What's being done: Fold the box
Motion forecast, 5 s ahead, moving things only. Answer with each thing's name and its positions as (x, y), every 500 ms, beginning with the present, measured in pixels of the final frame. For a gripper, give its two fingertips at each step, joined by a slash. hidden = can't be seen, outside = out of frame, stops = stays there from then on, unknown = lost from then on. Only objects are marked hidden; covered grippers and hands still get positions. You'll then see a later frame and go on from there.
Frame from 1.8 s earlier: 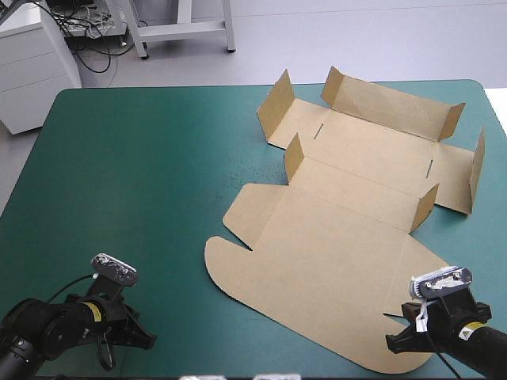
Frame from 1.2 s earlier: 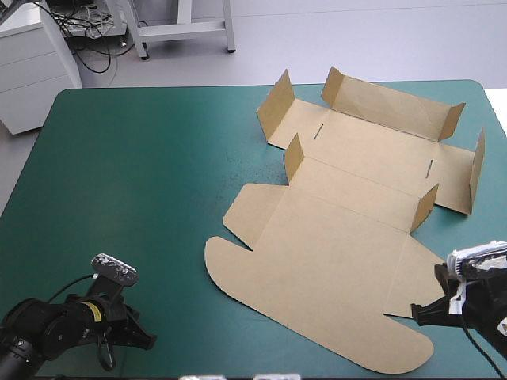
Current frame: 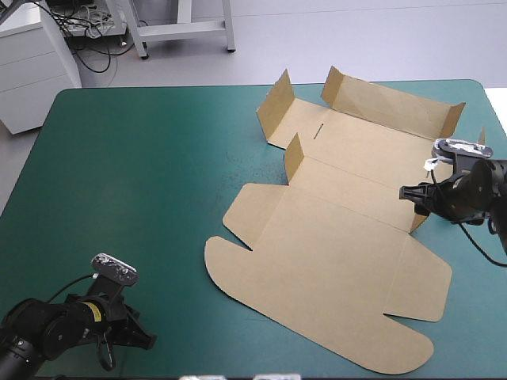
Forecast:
brown cardboard box: (350, 217) (350, 217) (350, 217) (354, 213) (365, 198) (334, 200) (302, 213) (281, 222) (276, 225) (282, 232) (290, 242)
right gripper: (416, 212)/(455, 215) (413, 205)/(449, 211) (413, 200)/(442, 208) (423, 193)/(430, 195) (429, 151)/(434, 150) (382, 131)/(386, 128) (325, 137)/(327, 134) (287, 145)/(288, 141) (278, 150)/(279, 146) (281, 148)/(286, 136) (287, 141)/(298, 117)

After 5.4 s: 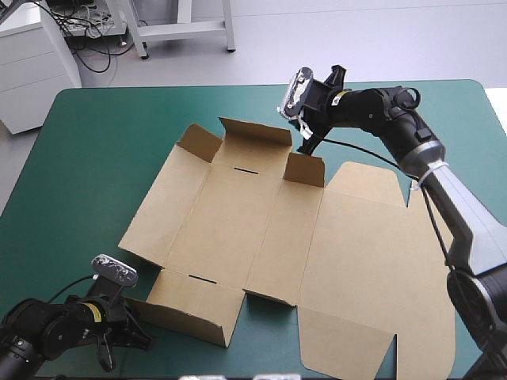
left gripper: (129, 312)/(134, 315) (129, 312)/(134, 315) (129, 312)/(134, 315) (127, 313)/(132, 316) (122, 268)/(130, 273) (116, 215)/(129, 222) (137, 186)/(159, 199) (144, 172)/(170, 187) (135, 170)/(157, 183) (145, 197)/(161, 203) (152, 209)/(164, 213)
right gripper: (292, 136)/(309, 101) (343, 131)/(376, 104) (393, 137)/(438, 124) (416, 234)/(455, 225) (424, 254)/(460, 246) (428, 260)/(463, 254) stops

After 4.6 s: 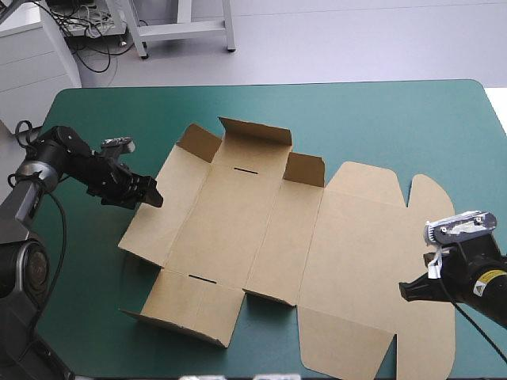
brown cardboard box: (298, 250) (298, 250) (298, 250) (300, 244) (305, 233) (311, 241) (304, 252) (286, 266) (278, 272) stops
left gripper: (147, 201)/(162, 206) (153, 210)/(164, 215) (160, 220)/(167, 223) (173, 209)/(178, 212) (201, 169)/(206, 171) (247, 148)/(248, 151) (260, 154)/(261, 159) (251, 181)/(251, 186) (245, 193)/(245, 198) stops
right gripper: (425, 260)/(460, 253) (424, 260)/(460, 253) (423, 260)/(459, 253) (423, 259)/(459, 252) (428, 253)/(464, 247) (451, 242)/(489, 237) (458, 235)/(502, 230) (453, 231)/(505, 226) (457, 212)/(505, 209) (428, 182)/(477, 178) (389, 152)/(440, 146)

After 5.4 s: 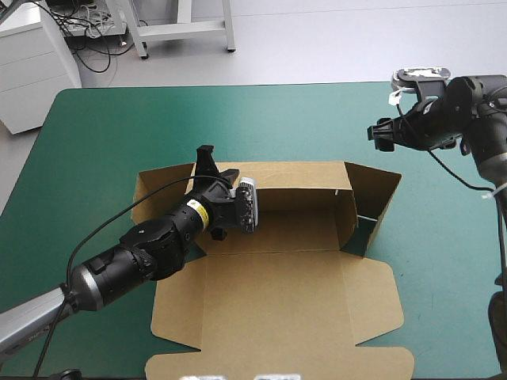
left gripper: (243, 196)/(243, 201) (243, 196)/(243, 201) (243, 196)/(243, 201) (243, 196)/(243, 201) (244, 196)/(244, 200) (245, 195)/(245, 200) (246, 194)/(246, 199) (246, 194)/(246, 199) (244, 180)/(247, 209) (237, 168)/(245, 220) (248, 182)/(256, 239)
right gripper: (381, 149)/(428, 146) (376, 161)/(418, 162) (370, 184)/(396, 186) (364, 210)/(371, 211) (347, 212)/(362, 209) (330, 213)/(353, 207) (322, 216)/(347, 205) (324, 208)/(347, 201) (332, 202)/(346, 199) (333, 199)/(343, 197) (338, 194)/(346, 192)

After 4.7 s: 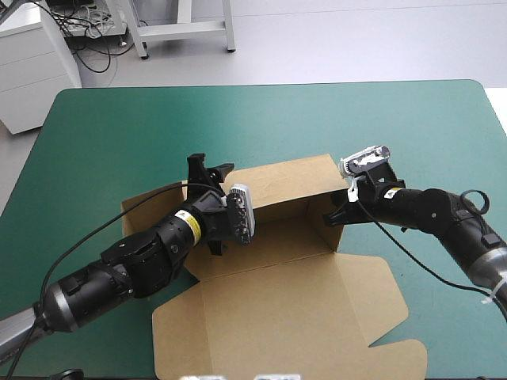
brown cardboard box: (274, 277) (283, 272) (291, 268) (299, 265) (299, 256) (294, 252) (293, 251) (293, 250) (302, 250) (302, 228) (304, 200)
left gripper: (234, 165)/(243, 224) (256, 191)/(263, 248) (202, 165)/(223, 213) (146, 138)/(181, 177) (107, 143)/(146, 168) (82, 149)/(119, 166) (82, 158)/(101, 166) (82, 161)/(94, 166) (83, 161)/(95, 167) (85, 167)/(95, 173) (98, 171)/(106, 177)
right gripper: (332, 199)/(341, 196) (341, 192)/(349, 189) (348, 183)/(356, 180) (354, 173)/(362, 171) (342, 156)/(349, 154) (329, 168)/(356, 161) (330, 163)/(359, 156) (329, 171)/(357, 163) (337, 173)/(352, 169) (349, 149)/(356, 146) (369, 119)/(377, 117)

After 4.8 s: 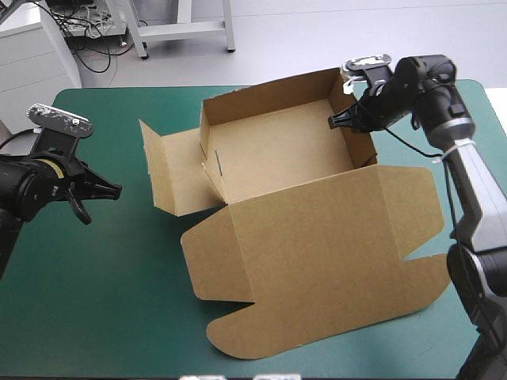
brown cardboard box: (299, 212) (309, 186) (315, 167) (308, 180) (313, 192) (313, 190) (318, 186) (315, 177) (307, 168) (311, 164) (294, 170)
left gripper: (86, 172)/(95, 177) (110, 171)/(118, 177) (136, 167)/(142, 174) (169, 147)/(173, 155) (181, 137)/(185, 145) (184, 135)/(191, 143) (198, 133)/(212, 143) (210, 126)/(222, 138) (208, 112)/(229, 117) (209, 103)/(237, 104) (196, 104)/(216, 104)
right gripper: (354, 131)/(361, 128) (386, 107)/(394, 105) (410, 89)/(419, 87) (401, 98)/(409, 95) (389, 108)/(398, 105) (372, 108)/(381, 105) (374, 105)/(383, 102) (374, 99)/(383, 97) (374, 93)/(383, 91) (375, 92)/(384, 90) (358, 97)/(366, 96)

